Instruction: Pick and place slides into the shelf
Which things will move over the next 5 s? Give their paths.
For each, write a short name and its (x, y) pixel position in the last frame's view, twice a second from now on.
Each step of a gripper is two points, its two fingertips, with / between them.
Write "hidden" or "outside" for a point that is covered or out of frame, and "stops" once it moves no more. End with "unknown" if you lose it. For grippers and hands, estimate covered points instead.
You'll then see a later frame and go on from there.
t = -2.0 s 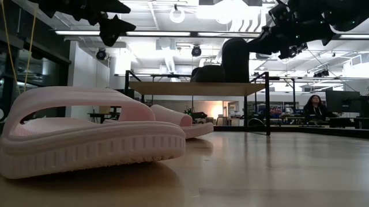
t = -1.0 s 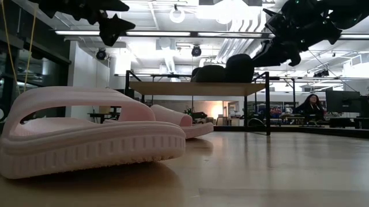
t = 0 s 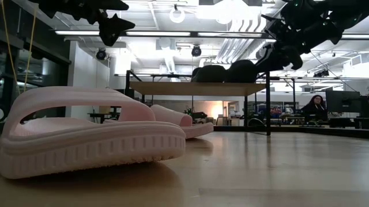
robot's right gripper: (251, 74)/(250, 74) (256, 69)/(254, 68) (257, 67)/(254, 66) (257, 64)/(254, 65) (256, 64)/(253, 64) (246, 43)/(245, 44) (250, 28)/(244, 31) (227, 49)/(228, 46) (220, 56)/(225, 53) (212, 70)/(217, 64) (214, 68)/(217, 64)

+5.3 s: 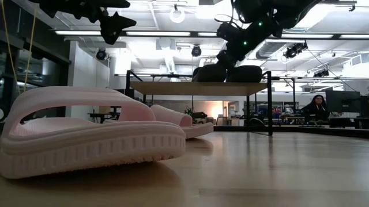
robot's right gripper: (214, 69)/(217, 65) (214, 70)/(218, 66) (212, 76)/(214, 73) (214, 74)/(214, 74) (216, 73)/(216, 73) (218, 74)/(218, 74) (221, 75)/(221, 75) (220, 75)/(221, 75) (222, 75)/(224, 72) (222, 67)/(224, 65) (214, 62)/(216, 60)

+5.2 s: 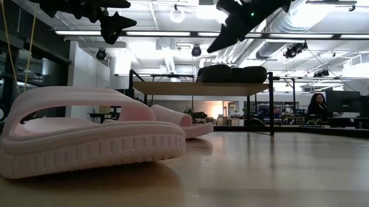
robot's left gripper: (136, 24)/(131, 10) (136, 24)/(131, 10) (135, 41)/(132, 26) (136, 77)/(136, 63) (143, 87)/(145, 73) (147, 105)/(150, 93) (152, 109)/(156, 97) (155, 106)/(158, 94) (158, 115)/(162, 102) (164, 111)/(168, 98) (164, 112)/(167, 101)
robot's right gripper: (207, 52)/(208, 52) (204, 40)/(202, 41) (203, 50)/(201, 49) (207, 51)/(203, 48) stops

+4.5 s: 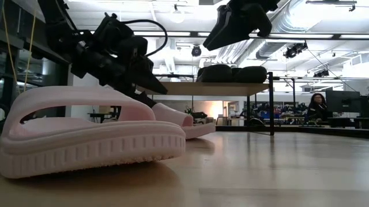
pink slide sandal: (170, 123) (170, 122) (171, 122) (173, 119) (176, 113) (178, 108) (175, 81) (172, 46) (171, 19) (170, 8) (169, 6)
robot's left gripper: (164, 111)/(168, 98) (164, 112)/(167, 101) (165, 107)/(165, 106) (165, 106)/(165, 106) (165, 101)/(165, 101) (168, 94)/(168, 94) (167, 69)/(167, 69) (161, 29)/(161, 29) (160, 12)/(160, 12) outside outside
robot's right gripper: (207, 48)/(204, 45) (207, 48)/(204, 46) (207, 48)/(204, 46) (207, 48)/(204, 46) (208, 50)/(205, 47) (209, 51)/(206, 48) (211, 53)/(208, 50) (214, 45)/(212, 39) (215, 21)/(214, 13) (216, 10)/outside (212, 2)/outside

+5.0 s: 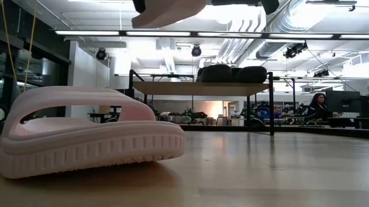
pink slide sandal: (169, 6) (169, 3) (168, 2) (165, 1) (164, 0) (163, 3) (170, 12) (177, 18) (179, 30) (184, 48) (185, 61)
robot's left gripper: outside outside outside outside outside outside outside (162, 13)/(164, 6) outside outside outside
robot's right gripper: (212, 2)/outside (200, 1)/outside outside outside outside outside outside outside (186, 18)/(186, 18) (189, 38)/(189, 37) (190, 51)/(190, 50)

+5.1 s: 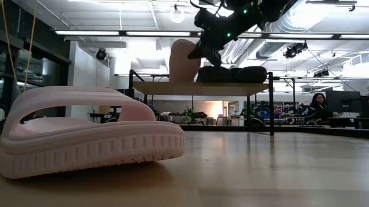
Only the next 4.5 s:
pink slide sandal: (185, 64) (186, 62) (187, 63) (188, 64) (189, 65) (189, 66) (189, 67) (188, 69) (186, 72) (187, 72)
robot's right gripper: (189, 56)/(189, 55) (189, 53)/(189, 52) (190, 55)/(190, 55) (193, 58)/(193, 58) (192, 59)/(192, 59) (194, 62)/(194, 62) (194, 65)/(194, 64) (194, 69)/(195, 64) (194, 74)/(195, 68) (190, 59)/(191, 56)

